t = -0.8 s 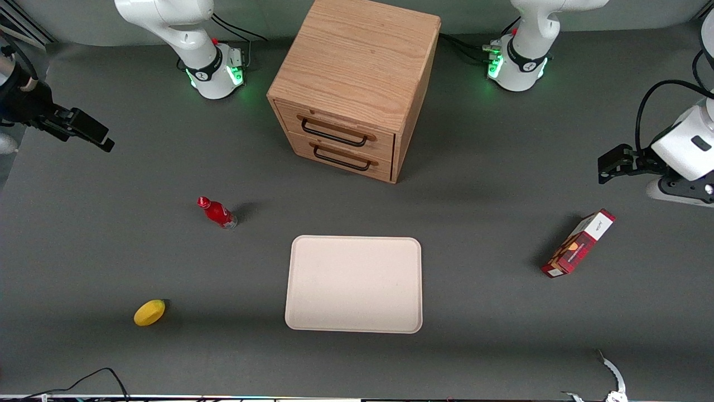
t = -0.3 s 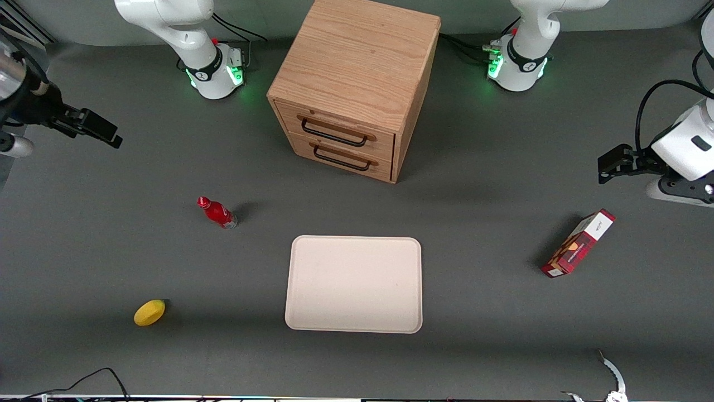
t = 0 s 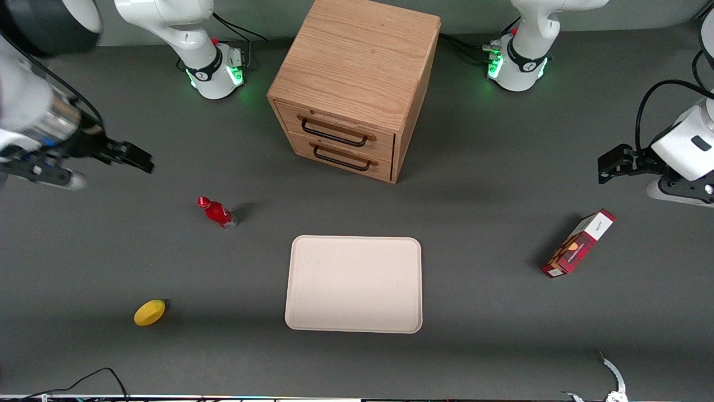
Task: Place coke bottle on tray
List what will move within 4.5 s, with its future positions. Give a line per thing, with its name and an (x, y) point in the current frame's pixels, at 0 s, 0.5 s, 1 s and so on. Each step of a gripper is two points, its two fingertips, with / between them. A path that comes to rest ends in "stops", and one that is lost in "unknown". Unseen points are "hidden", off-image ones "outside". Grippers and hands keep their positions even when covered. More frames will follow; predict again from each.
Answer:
red coke bottle: (219, 213) (219, 213) (219, 213) (204, 208) (188, 203) (208, 222) (274, 273) (301, 295) (308, 296) (308, 296)
left gripper: (154, 164)/(151, 173) (209, 194)/(204, 204) (218, 199)/(213, 209) (196, 193)/(191, 203) (174, 186)/(169, 196) (191, 207)/(187, 218) (265, 265)/(259, 276) (300, 290)/(295, 299) (297, 280)/(291, 290) (262, 246)/(255, 258)

